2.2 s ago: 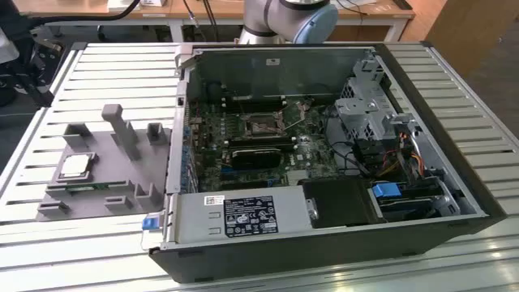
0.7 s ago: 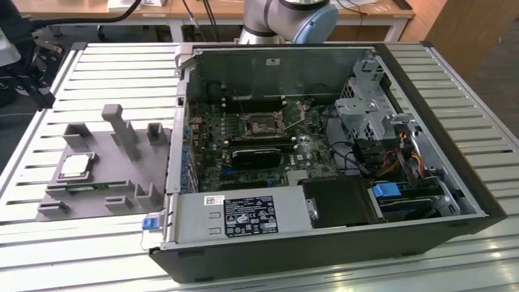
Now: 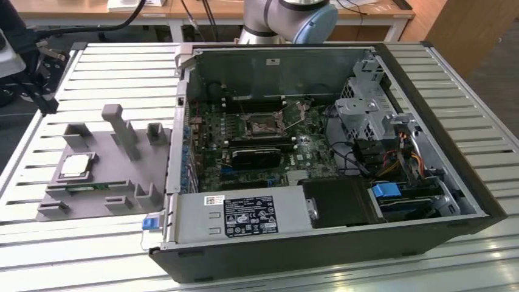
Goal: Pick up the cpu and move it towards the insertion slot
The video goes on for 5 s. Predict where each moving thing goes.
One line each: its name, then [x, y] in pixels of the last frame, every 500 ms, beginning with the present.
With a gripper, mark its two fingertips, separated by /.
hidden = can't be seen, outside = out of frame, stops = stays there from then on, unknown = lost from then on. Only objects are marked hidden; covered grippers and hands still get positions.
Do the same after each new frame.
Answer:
gripper: [53, 109]/[53, 109] [55, 113]/[55, 113] [57, 117]/[57, 117] [58, 121]/[58, 121] [58, 125]/[58, 125] [57, 129]/[57, 129] [57, 133]/[57, 133] [57, 137]/[57, 137] [59, 140]/[59, 140] [61, 143]/[61, 143] [63, 147]/[63, 147]

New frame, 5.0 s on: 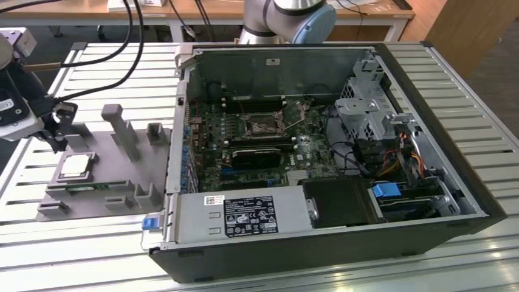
gripper: [63, 147]/[63, 147] [65, 150]/[65, 150] [67, 153]/[67, 153] [68, 157]/[68, 157] [70, 160]/[70, 160] [72, 162]/[72, 162] [75, 165]/[75, 165] [76, 165]/[75, 165] [76, 165]/[76, 165] [76, 165]/[74, 165] [83, 164]/[67, 165]

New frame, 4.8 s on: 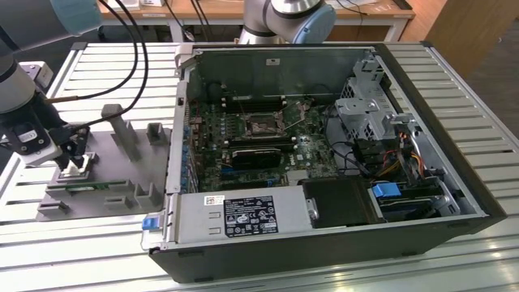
gripper: [80, 164]/[71, 165] [86, 164]/[64, 165] [89, 163]/[59, 165] [90, 164]/[61, 167] [92, 165]/[62, 167] stops

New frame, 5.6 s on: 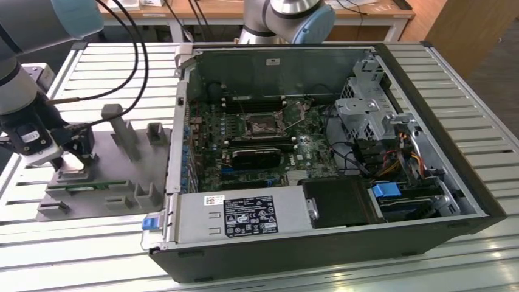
silver square CPU: [73, 162] [71, 160] [67, 156] [64, 153] [60, 149] [56, 145] [52, 141] [48, 135] [44, 129] [39, 123] [35, 118]
gripper: [88, 163]/[64, 165] [86, 161]/[62, 163] [84, 158]/[59, 160] [82, 155]/[56, 157] [78, 151]/[53, 153] [75, 146]/[49, 148] [72, 142]/[45, 144] [68, 136]/[40, 138] [63, 129]/[35, 131] [59, 124]/[30, 126] [56, 119]/[26, 121]

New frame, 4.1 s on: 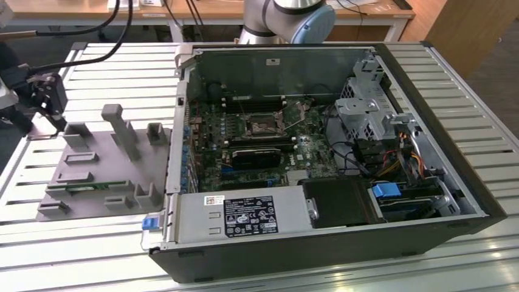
silver square CPU: [43, 127] [38, 122] [34, 117] [29, 112] [25, 107] [20, 102] [15, 96] [11, 90] [6, 84] [4, 81] [5, 79]
gripper: [62, 128]/[33, 130] [59, 123]/[30, 125] [55, 118]/[25, 121] [51, 113]/[21, 115] [48, 107]/[17, 110] [43, 102]/[12, 104] [39, 95]/[7, 98] [34, 89]/[1, 92] [30, 83]/outside [27, 78]/outside [27, 78]/outside

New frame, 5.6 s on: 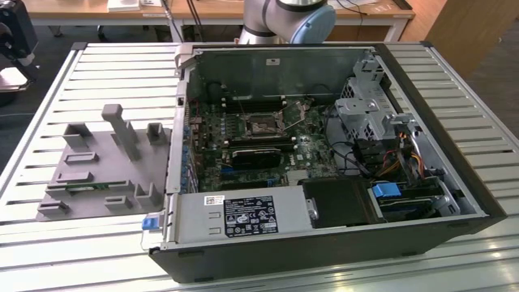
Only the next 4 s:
silver square CPU: [10, 79] [18, 79] [25, 79] [33, 79] [41, 78] [50, 78] [59, 77] [69, 77] [78, 76]
gripper: [34, 78]/outside [41, 78]/[7, 80] [49, 77]/[15, 80] [56, 77]/[23, 80] [65, 77]/[31, 80] [73, 77]/[40, 80] [82, 76]/[49, 79] [91, 76]/[58, 79] [100, 76]/[67, 79]

